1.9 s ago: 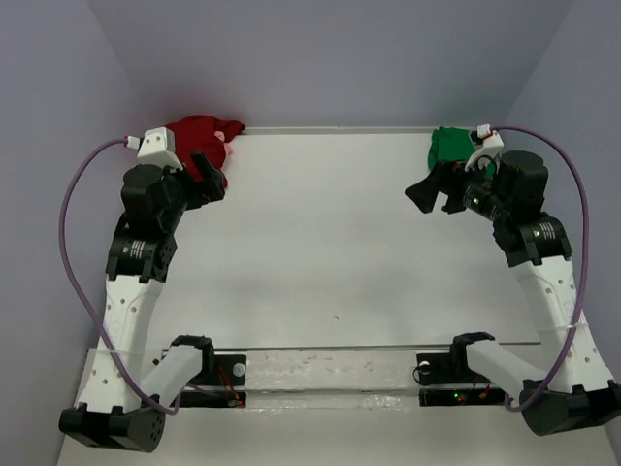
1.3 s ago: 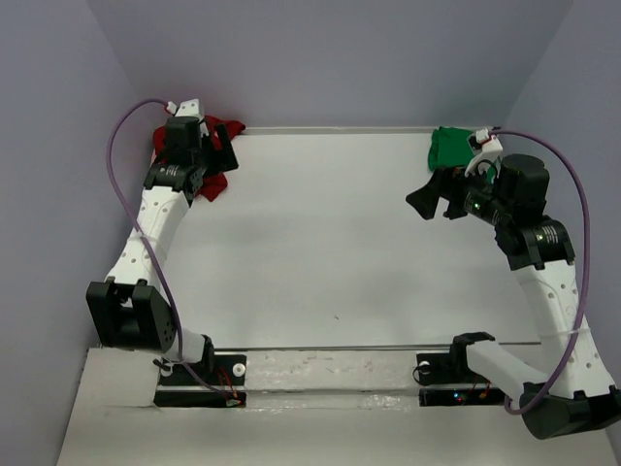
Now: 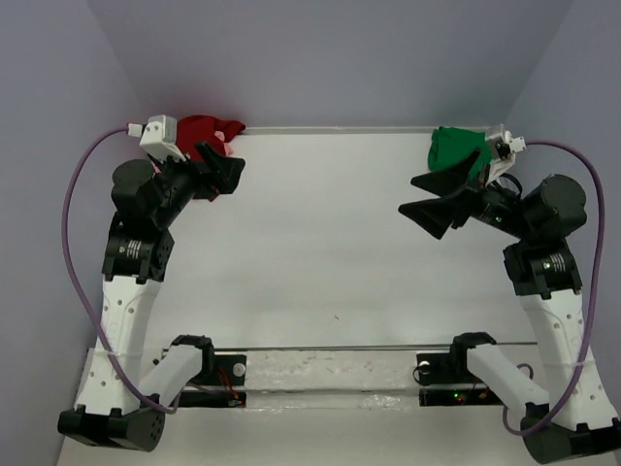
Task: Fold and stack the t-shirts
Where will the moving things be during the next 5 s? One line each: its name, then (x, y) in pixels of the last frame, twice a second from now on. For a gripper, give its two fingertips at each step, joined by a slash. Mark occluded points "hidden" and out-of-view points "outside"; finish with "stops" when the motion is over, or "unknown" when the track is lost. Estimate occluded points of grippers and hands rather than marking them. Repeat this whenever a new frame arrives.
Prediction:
robot's left gripper: (212, 162)/(243, 159) (208, 146)/(238, 156) (205, 135)/(230, 147) (182, 143)/(215, 143) (189, 161)/(217, 156) (180, 168)/(211, 162) (178, 186)/(214, 178) (195, 189)/(224, 181) (188, 180)/(209, 173) (173, 174)/(192, 166) (186, 175)/(204, 167)
robot's right gripper: (399, 199)/(410, 176) (421, 188)/(400, 163) (454, 158)/(412, 134) (422, 154)/(439, 138) (406, 197)/(434, 186) (415, 197)/(448, 186) (404, 209)/(435, 197) (397, 202)/(427, 192) (396, 203)/(426, 193) (392, 204)/(422, 194) (389, 205)/(418, 195)

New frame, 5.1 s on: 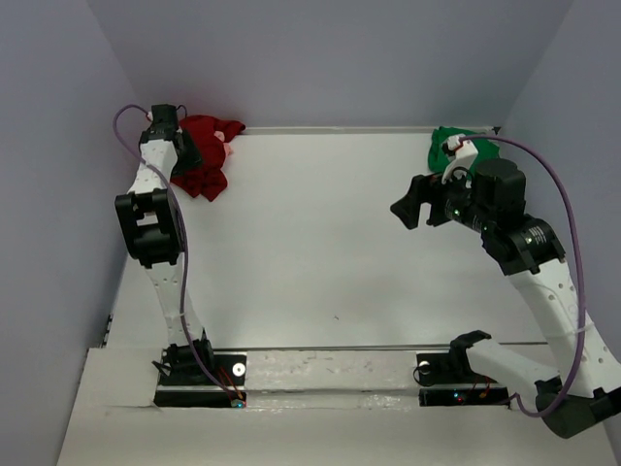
red t-shirt: (197, 155) (199, 156) (215, 170) (206, 151) (220, 141) (270, 159) (316, 204) (360, 235) (351, 211) (232, 200) (297, 218)
pink t-shirt: (192, 167) (193, 167) (205, 176) stops
robot's left gripper: (185, 173)/(198, 167) (195, 170)/(195, 170) (212, 139)/(212, 139) (180, 100)/(180, 100) (205, 76)/(205, 76) (242, 67)/(242, 67) (329, 131)/(329, 131) (368, 184)/(368, 184) (357, 156)/(357, 156) (225, 111)/(225, 111) (328, 117)/(328, 117)
robot's right gripper: (389, 205)/(418, 195) (379, 209)/(405, 202) (325, 199)/(349, 195) (321, 207)/(345, 203) (315, 220)/(339, 215) (318, 224)/(344, 218) (375, 168)/(375, 168) (436, 138)/(436, 138) (432, 154)/(432, 154) (441, 160)/(441, 160) (441, 161)/(441, 161)

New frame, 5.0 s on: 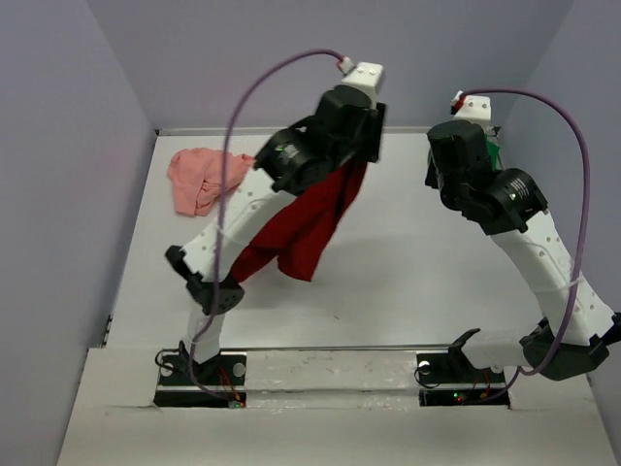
red t-shirt: (301, 218) (341, 236) (349, 240) stops
pink t-shirt: (207, 179) (207, 179) (207, 179) (207, 179) (207, 179) (206, 179) (193, 178) (176, 174) stops
robot's left gripper: (360, 136)/(382, 141) (330, 131)/(369, 136) (287, 137)/(287, 137) (245, 142)/(245, 142) (258, 171)/(258, 171) (249, 188)/(249, 188) (232, 188)/(232, 188) (210, 183)/(212, 182) (277, 153)/(306, 151) (260, 201)/(288, 197) (257, 211)/(284, 206)
robot's right gripper: (443, 161)/(443, 161) (431, 162)/(431, 162) (430, 167)/(430, 167) (430, 167)/(430, 167) (410, 170)/(410, 170) (416, 165)/(416, 165) (419, 166)/(419, 166) (413, 177)/(413, 177) (396, 184)/(396, 184) (382, 223)/(397, 221) (337, 232)/(348, 229)

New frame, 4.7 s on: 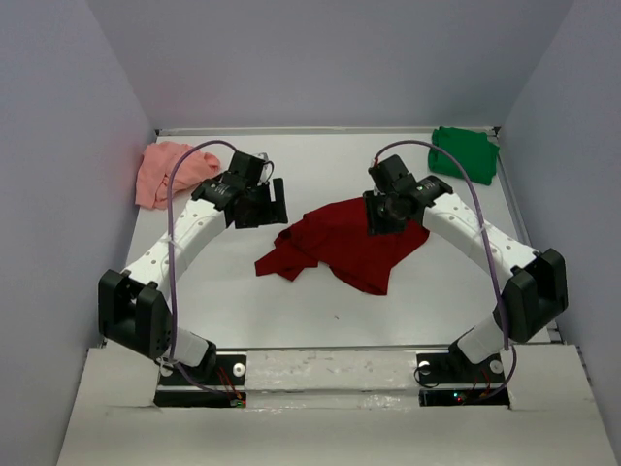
robot's left gripper: (259, 223)/(286, 219) (242, 204)/(270, 197) (227, 182)/(256, 172) (233, 193)/(261, 185) stops
robot's right gripper: (369, 233)/(380, 232) (324, 240)/(334, 236) (331, 253)/(345, 248) (355, 274)/(370, 271) (360, 293)/(374, 291) (355, 294)/(369, 292) (351, 287)/(364, 286) (367, 282)/(377, 282) (364, 284)/(375, 284) (361, 287)/(371, 286) (363, 289)/(369, 289)

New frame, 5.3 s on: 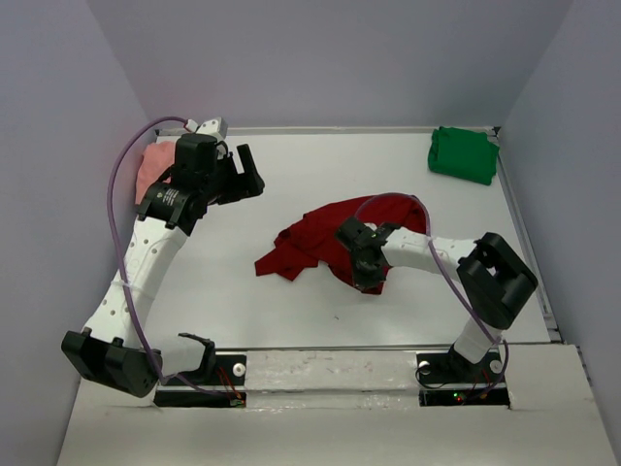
red t-shirt: (347, 240) (346, 240) (347, 240) (347, 241) (348, 241) (352, 230) (358, 219) stops
robot's left gripper: (233, 190)/(263, 183) (234, 190)/(264, 183) (234, 189)/(264, 183) (237, 195)/(267, 189) (239, 212)/(268, 206) (245, 218)/(274, 215) (271, 230)/(299, 230) (331, 245)/(331, 245) (348, 215)/(348, 215) (334, 157)/(334, 157) (308, 149)/(308, 149)
robot's right gripper: (363, 288)/(363, 288) (358, 287)/(363, 286) (360, 287)/(360, 287) (359, 281)/(359, 281) (357, 191)/(357, 191) (390, 138)/(390, 138) (416, 108)/(416, 108) (412, 107)/(412, 107) (419, 119)/(419, 119) (358, 164)/(358, 164) (366, 154)/(366, 154)

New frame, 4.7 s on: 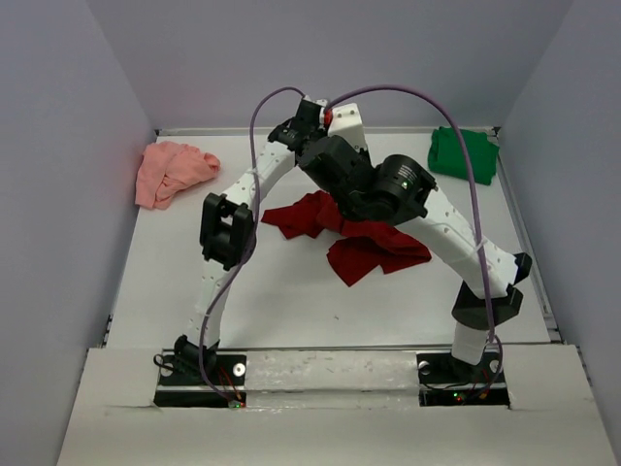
red t-shirt: (356, 228) (362, 218) (367, 211) (369, 209) (370, 209) (370, 209) (370, 208) (370, 207) (371, 207) (373, 213) (371, 236)
robot's left gripper: (329, 160)/(329, 160) (300, 149)/(300, 149) (334, 229)/(334, 229) (368, 281)/(378, 286) (383, 269)/(399, 276) (389, 268)/(404, 275) (391, 267)/(396, 269) (387, 263)/(402, 269) (393, 265)/(400, 268) (386, 278)/(386, 278) (361, 211)/(361, 211)
robot's right gripper: (352, 172)/(352, 172) (421, 135)/(421, 135) (454, 126)/(454, 126) (460, 123)/(460, 123) (457, 123)/(457, 123) (457, 123)/(457, 123) (457, 123)/(457, 123) (458, 122)/(458, 122) (459, 120)/(459, 120) (458, 123)/(458, 123) (453, 134)/(453, 134)

